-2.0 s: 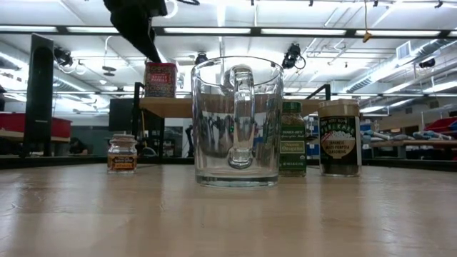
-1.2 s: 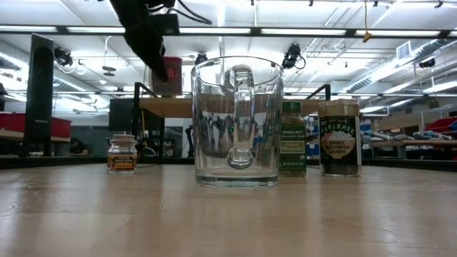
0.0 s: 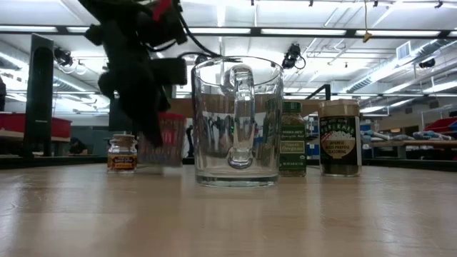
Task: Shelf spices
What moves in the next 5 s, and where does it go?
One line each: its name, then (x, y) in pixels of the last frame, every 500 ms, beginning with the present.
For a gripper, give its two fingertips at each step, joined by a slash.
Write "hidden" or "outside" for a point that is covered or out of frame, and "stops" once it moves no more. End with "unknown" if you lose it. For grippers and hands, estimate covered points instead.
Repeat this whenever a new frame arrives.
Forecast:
red smoked paprika tin: (161, 140) (167, 142) (173, 145) (177, 146) stops
robot's left gripper: (164, 147)/(160, 146) (177, 155)/(173, 156) (183, 135)/(178, 135) (196, 50)/(198, 44) (173, 52)/(185, 55) (166, 73)/(183, 75) (170, 85)/(187, 87) (169, 74)/(186, 74) (169, 78)/(187, 78) (173, 86)/(190, 86) (173, 82)/(190, 83)

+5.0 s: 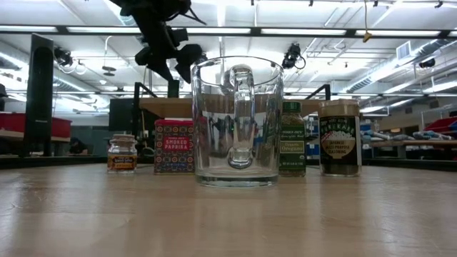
green black pepper tin: (174, 96) (174, 96) (174, 96) (174, 96) (175, 96) (178, 95) (176, 91) (156, 91) (136, 91) (125, 99) (126, 121)
robot's left gripper: (173, 82)/(190, 83) (169, 69)/(187, 70) (166, 69)/(186, 68) (167, 76)/(188, 72) (168, 91)/(189, 89) (176, 89)/(186, 89) (178, 72)/(186, 72) (158, 32)/(161, 30) (144, 41)/(141, 35) (128, 96)/(120, 89) (118, 127)/(109, 123)
robot's right gripper: outside outside outside outside outside outside outside outside outside outside (228, 31)/(235, 34)

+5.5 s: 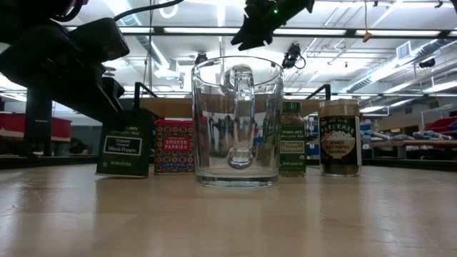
white-labelled bagel seasoning jar: (232, 86) (232, 86) (232, 86) (232, 86) (232, 86) (232, 86) (233, 86) (234, 86) (241, 75) (251, 55) (261, 36)
robot's left gripper: (129, 131)/(123, 130) (131, 131)/(123, 126) (155, 87)/(148, 75) (168, 57)/(164, 44) (167, 59)/(163, 47) (167, 61)/(163, 49) (165, 64)/(161, 53) (164, 65)/(161, 53) (164, 65)/(161, 54) (167, 64)/(167, 55) (169, 62)/(171, 55)
robot's right gripper: (231, 42)/(237, 48) (231, 40)/(237, 48) (223, 55)/(229, 63) (228, 69)/(235, 76) (226, 70)/(232, 77) (224, 67)/(229, 75) (227, 72)/(233, 80) (229, 74)/(234, 81) (229, 75)/(233, 80) (226, 69)/(229, 74) (240, 25)/(240, 35)

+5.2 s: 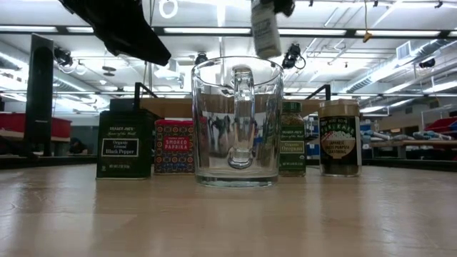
white-labelled bagel seasoning jar: (266, 28) (236, 53) (218, 89) (220, 119) (222, 132) (221, 128) (226, 134) stops
robot's left gripper: (166, 65)/(169, 59) (172, 53)/(177, 46) (172, 24)/(179, 16) (166, 18)/(172, 10) (166, 18)/(172, 10) (166, 18)/(172, 11) (166, 18)/(172, 10) (172, 3)/outside outside (134, 16)/(136, 15) (136, 39)/(136, 39)
robot's right gripper: (261, 5)/(259, 17) (232, 17)/(232, 29) (207, 59)/(209, 68) (208, 100)/(211, 105) (207, 111)/(207, 116) (213, 98)/(211, 106) (219, 99)/(216, 110) (215, 57)/(213, 67) (264, 5)/(268, 5) (304, 30)/(304, 30) (305, 50)/(305, 50)

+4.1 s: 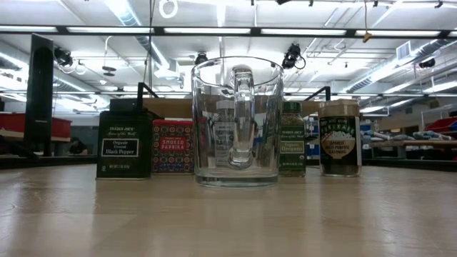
robot's left gripper: outside (136, 25)/(137, 25) (136, 40)/(136, 40) (139, 55)/(139, 55) (138, 67)/(138, 67) (136, 67)/(143, 66) (130, 97)/(145, 92) (127, 91)/(142, 88) (127, 90)/(143, 87) (127, 92)/(143, 90) (130, 99)/(144, 98)
robot's right gripper: (277, 1)/(279, 1) (310, 41)/(310, 41) (297, 46)/(297, 46) (306, 47)/(306, 47) (331, 61)/(331, 61) (332, 67)/(335, 68) (327, 68)/(335, 71) (319, 76)/(328, 80) (318, 86)/(327, 89) (318, 89)/(327, 92) (307, 96)/(314, 99)

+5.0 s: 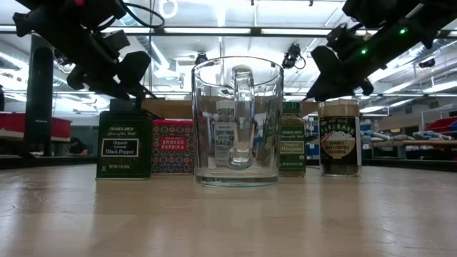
wooden shelf with black metal legs: (231, 125) (229, 124) (228, 124) (229, 122) (230, 115) (234, 98) (235, 83) (230, 81) (226, 82) (225, 87) (227, 94)
robot's left gripper: (130, 99)/(144, 98) (135, 97)/(141, 96) (139, 95)/(141, 95) (142, 91)/(143, 91) (144, 82)/(145, 82) (153, 65)/(154, 65) (151, 36)/(152, 36) (149, 37)/(150, 37) (145, 42)/(145, 42) (142, 41)/(143, 41) (141, 47)/(142, 47)
robot's right gripper: (307, 96)/(314, 99) (305, 97)/(307, 98) (305, 95)/(305, 96) (305, 90)/(305, 91) (305, 85)/(305, 85) (311, 61)/(311, 61) (308, 35)/(309, 36) (302, 34)/(303, 34) (295, 34)/(295, 34) (294, 40)/(294, 41) (295, 49)/(295, 49)

